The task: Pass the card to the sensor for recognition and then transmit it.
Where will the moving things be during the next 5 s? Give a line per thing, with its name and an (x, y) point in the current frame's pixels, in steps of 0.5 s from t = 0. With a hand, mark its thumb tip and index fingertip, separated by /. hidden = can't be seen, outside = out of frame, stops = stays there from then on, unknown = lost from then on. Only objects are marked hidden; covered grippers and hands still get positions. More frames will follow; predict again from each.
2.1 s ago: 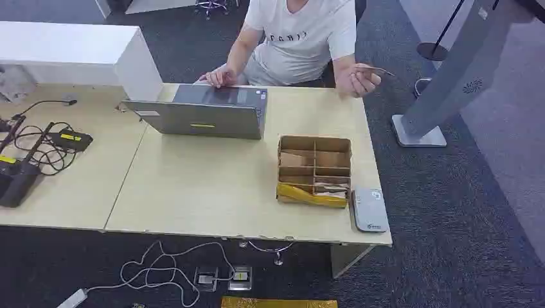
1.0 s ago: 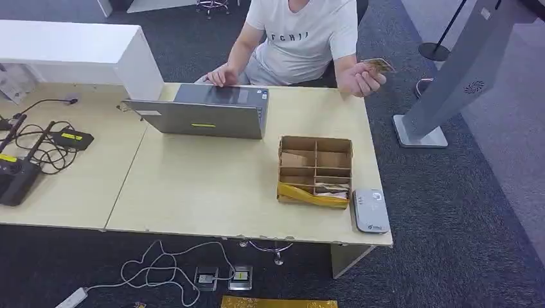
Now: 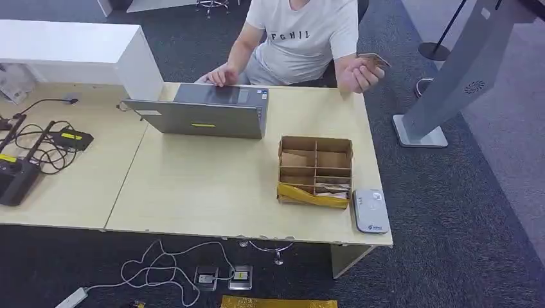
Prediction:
small gold card: (374, 60) (372, 59) (370, 58) (367, 58) (363, 59) (359, 60) (355, 62) (352, 66) hidden hidden hidden
human hand on the right: (368, 60)/(382, 72) (366, 59)/(381, 71) (364, 58)/(380, 69) (363, 58)/(378, 68) (361, 58)/(375, 68) (359, 59)/(374, 68) (357, 61)/(372, 70) (365, 68)/(377, 79) (388, 84)/(395, 94) (411, 100)/(413, 110) (427, 107)/(424, 116)
five-fingered robot hand: outside outside outside outside (466, 57)/(469, 13) (461, 80)/(462, 38) (450, 101)/(450, 62) (441, 115)/(442, 79) (436, 119)/(440, 82) (431, 122)/(439, 85) (428, 120)/(437, 81)

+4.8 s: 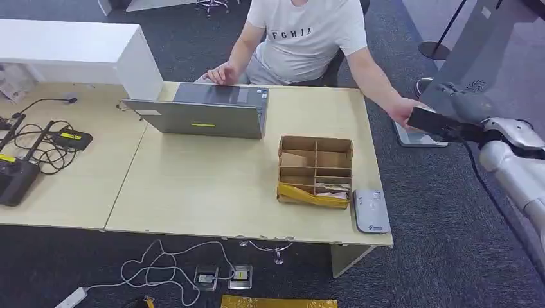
small gold card: hidden (427, 106) (426, 103) hidden hidden (445, 88) (448, 89) (464, 117) (453, 125) (445, 150) (441, 177)
human hand on the right: (425, 109)/(423, 119) (431, 104)/(426, 112) (427, 100)/(424, 109) (426, 91)/(427, 103) (355, 88)/(356, 98) (284, 84)/(285, 93) (279, 89)/(282, 96) stops
five-fingered robot hand: (428, 124)/(438, 87) (428, 114)/(437, 71) (425, 111)/(442, 62) (427, 101)/(440, 77) (430, 99)/(440, 79) (434, 96)/(440, 81) (439, 98)/(448, 80) (457, 124)/(466, 108) (448, 134)/(453, 116) (440, 158)/(445, 140) (438, 185)/(440, 168)

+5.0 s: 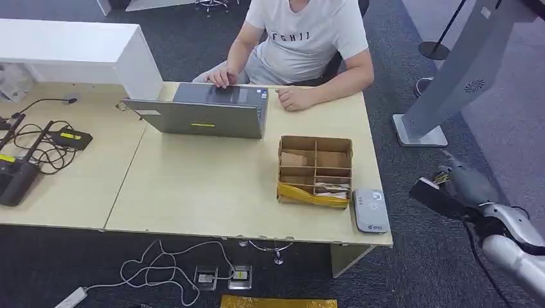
small gold card: (441, 177) (432, 189) (420, 197) (405, 197) (394, 194) (388, 187) (388, 184) (400, 174) (431, 127) (446, 95) (448, 80)
human hand on the right: (276, 90)/(279, 96) (276, 90)/(279, 96) (276, 90)/(279, 96) (276, 90)/(279, 96) (276, 90)/(279, 96) (276, 90)/(279, 96) (276, 91)/(278, 97) (275, 92)/(279, 98) (293, 88)/(296, 94) (372, 75)/(378, 81) (418, 73)/(425, 75)
five-fingered robot hand: (438, 185)/(440, 168) (428, 197)/(431, 180) (416, 206)/(419, 188) (402, 206)/(404, 188) (392, 202)/(393, 184) (386, 196)/(387, 178) (386, 192)/(387, 176) (396, 182)/(400, 165) (428, 136)/(432, 118) (441, 104)/(448, 85) (443, 89)/(449, 69)

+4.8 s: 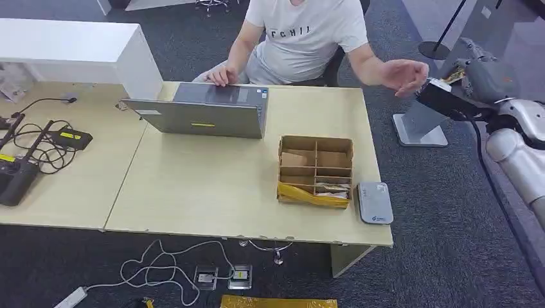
small gold card: (456, 76) (436, 85) (400, 92) (339, 94) (290, 96) (292, 100) stops
human hand on the right: (419, 68)/(427, 72) (416, 81)/(423, 78) (393, 90)/(398, 85) (338, 90)/(341, 92) (294, 92)/(295, 99) (294, 97)/(296, 104) (294, 100)/(296, 107) (292, 100)/(295, 106) (289, 101)/(291, 108) stops
five-fingered robot hand: (450, 85)/(458, 65) (432, 94)/(436, 75) (421, 100)/(423, 77) (420, 101)/(423, 67) (421, 105)/(424, 61) (425, 122)/(431, 76) (425, 145)/(432, 93) (409, 180)/(421, 119) (384, 194)/(401, 140) (370, 200)/(384, 152) (367, 200)/(380, 152)

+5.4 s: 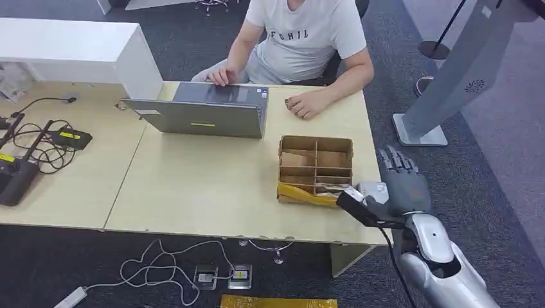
five-fingered robot hand: (366, 198)/(379, 150) (360, 196)/(374, 146) (348, 196)/(360, 145) (344, 196)/(356, 147) (340, 196)/(352, 148) (336, 198)/(348, 150) (331, 199)/(344, 152) (327, 198)/(339, 151) (325, 197)/(336, 151) (328, 197)/(340, 152) (332, 198)/(345, 154)

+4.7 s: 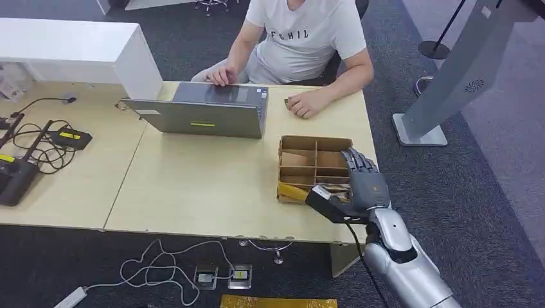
five-fingered robot hand: (330, 197)/(342, 152) (334, 198)/(347, 156) (330, 197)/(342, 154) (326, 197)/(337, 153) (323, 195)/(333, 152) (322, 193)/(331, 150) (326, 190)/(336, 146) (329, 188)/(340, 144) (332, 184)/(343, 140) (332, 183)/(341, 139) (328, 186)/(335, 141)

